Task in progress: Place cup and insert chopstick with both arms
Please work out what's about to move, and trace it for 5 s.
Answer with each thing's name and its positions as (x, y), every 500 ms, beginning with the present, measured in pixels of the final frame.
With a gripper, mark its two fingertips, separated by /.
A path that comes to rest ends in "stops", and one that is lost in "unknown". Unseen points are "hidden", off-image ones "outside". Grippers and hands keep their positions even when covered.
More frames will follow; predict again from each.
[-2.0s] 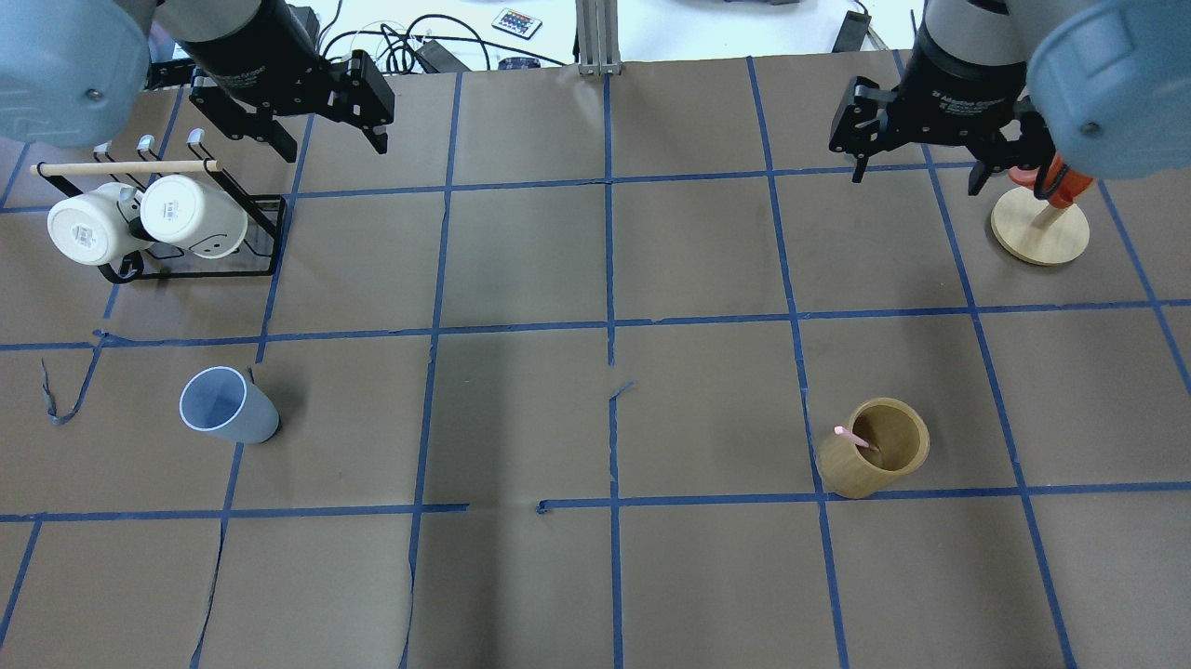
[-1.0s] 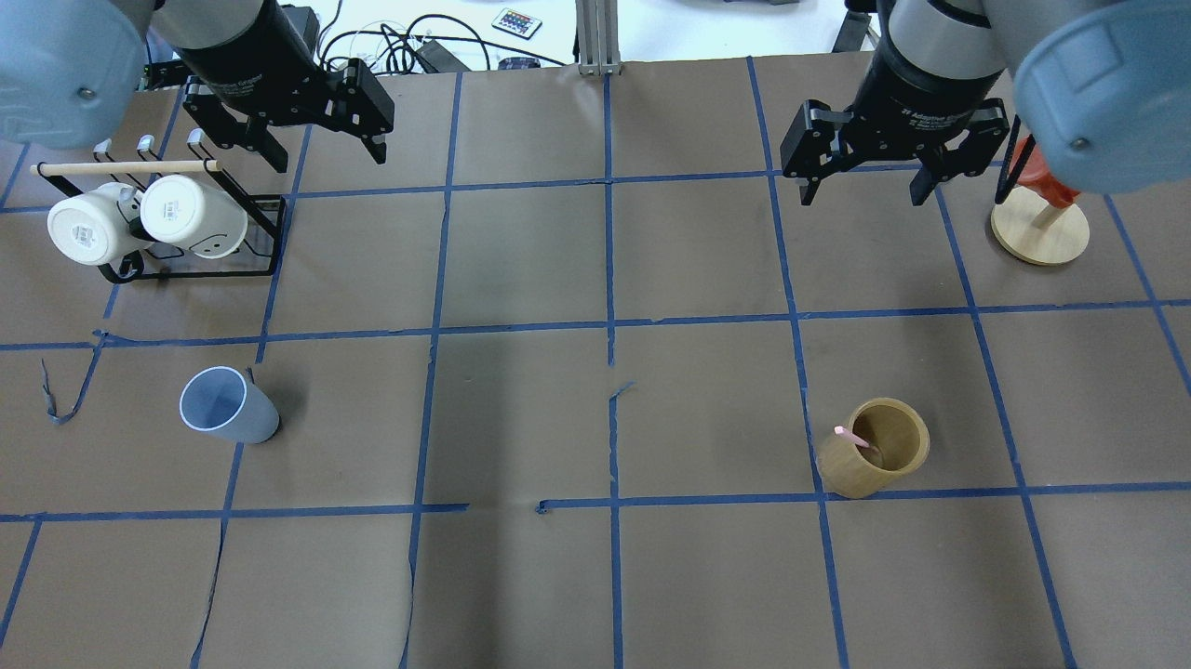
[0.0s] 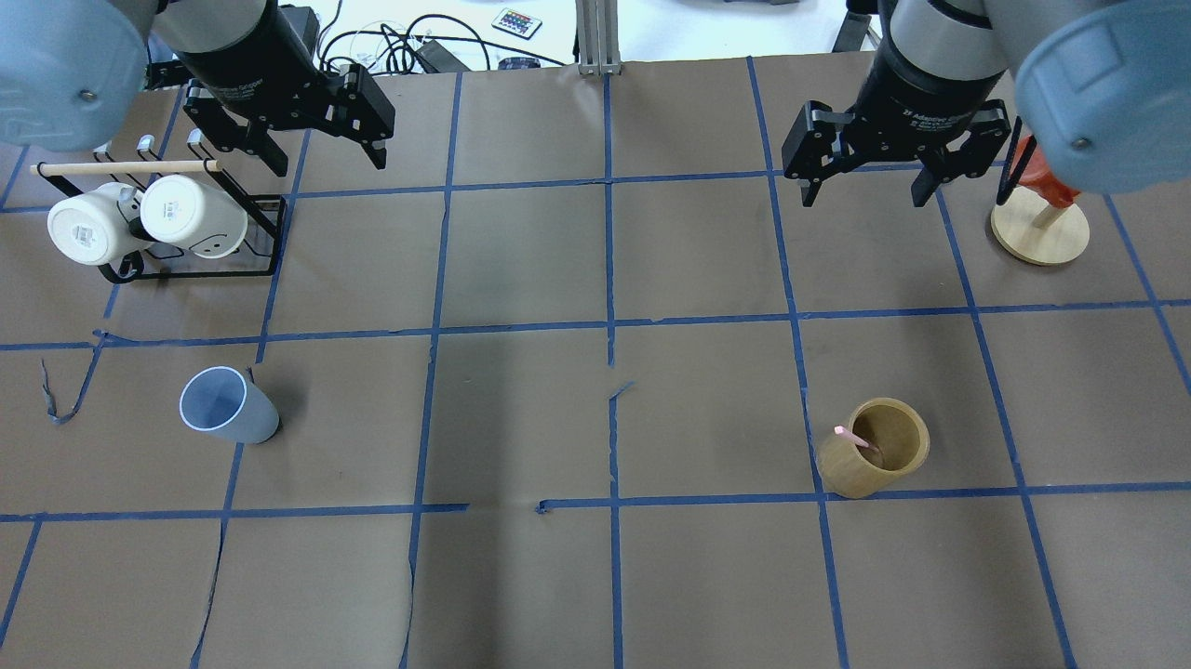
light blue cup: (229, 405) (229, 405) (229, 405) (229, 405) (229, 405) (229, 405) (231, 402) (266, 368) (387, 296) (540, 238) (597, 230)
pink chopstick: (858, 440) (858, 440) (858, 440) (858, 440) (858, 440) (858, 440) (858, 440) (858, 430) (868, 402) (888, 371) (886, 305)
tan bamboo cup: (873, 448) (873, 448) (873, 448) (873, 448) (873, 448) (873, 448) (873, 448) (870, 436) (865, 418) stops
robot's left gripper: (285, 170)/(376, 162) (238, 189)/(328, 192) (143, 247)/(223, 261) (132, 335)/(203, 346) (134, 380)/(200, 388) (159, 404)/(218, 403) (191, 413)/(217, 412) (218, 374)/(222, 374) (375, 303)/(379, 303) (507, 246)/(511, 245) (568, 229)/(572, 228)
robot's right gripper: (811, 201)/(912, 202) (822, 211)/(923, 214) (933, 232)/(1036, 252) (911, 287)/(1002, 332) (845, 356)/(922, 413) (814, 395)/(883, 456) (813, 421)/(857, 462) (824, 433)/(831, 440) (830, 405)/(838, 413) (852, 362)/(860, 370) (851, 292)/(858, 300)

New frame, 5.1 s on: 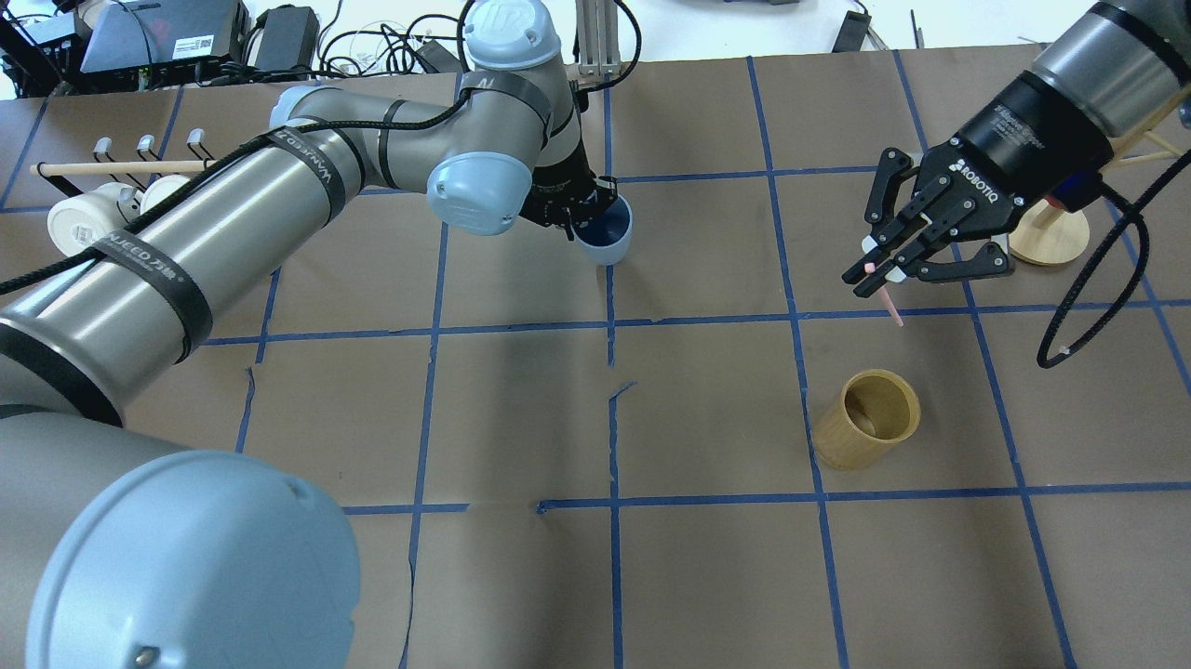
pink chopstick: (886, 297) (886, 281) (886, 281) (867, 260) (824, 214) (731, 166) (618, 122) (608, 143) (606, 169) (604, 195) (602, 221)
robot's left gripper: (571, 231)/(575, 231) (578, 242)/(583, 241) (513, 202)/(571, 203) (331, 175)/(409, 184) (280, 200)/(366, 202) (300, 188)/(389, 189) stops
robot's right gripper: (850, 286)/(857, 294) (846, 262)/(851, 270) (847, 264)/(852, 271) (833, 245)/(838, 253) (763, 161)/(767, 170) (645, 76)/(646, 85) (588, 66)/(588, 75) (585, 91)/(586, 99) (583, 115)/(583, 122) (580, 100)/(583, 139) (613, 76)/(627, 154)

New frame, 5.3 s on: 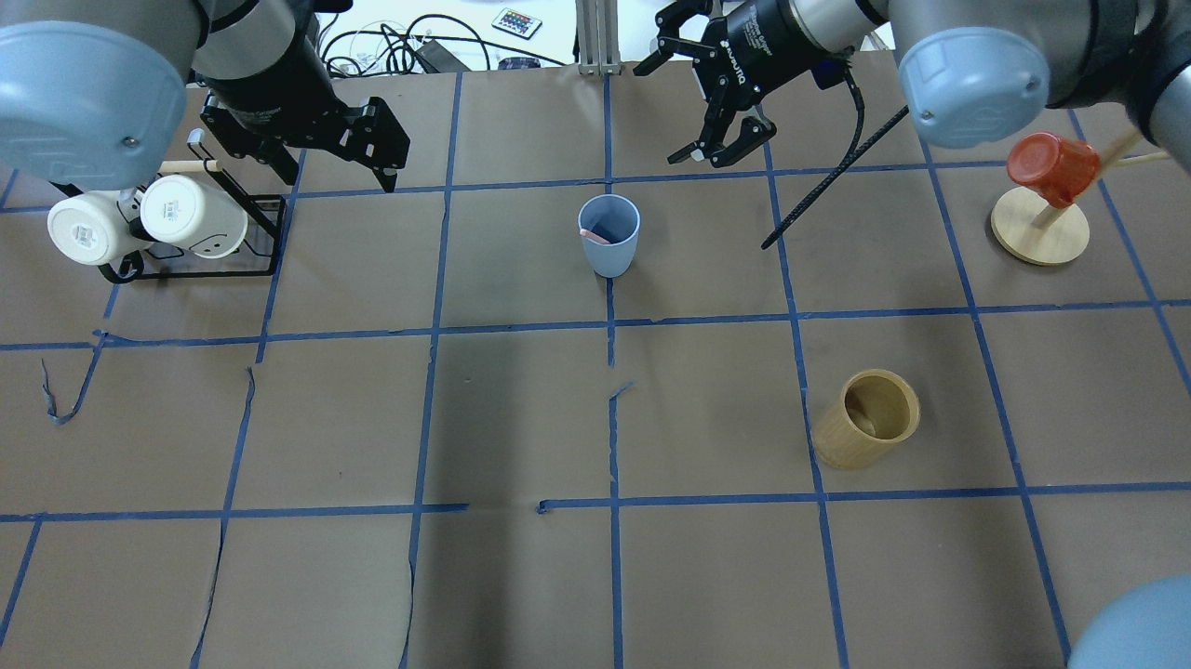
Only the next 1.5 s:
robot's right gripper: (642, 77)/(672, 157) (710, 137)/(769, 196) (787, 174)/(864, 219) (836, 190)/(931, 217)

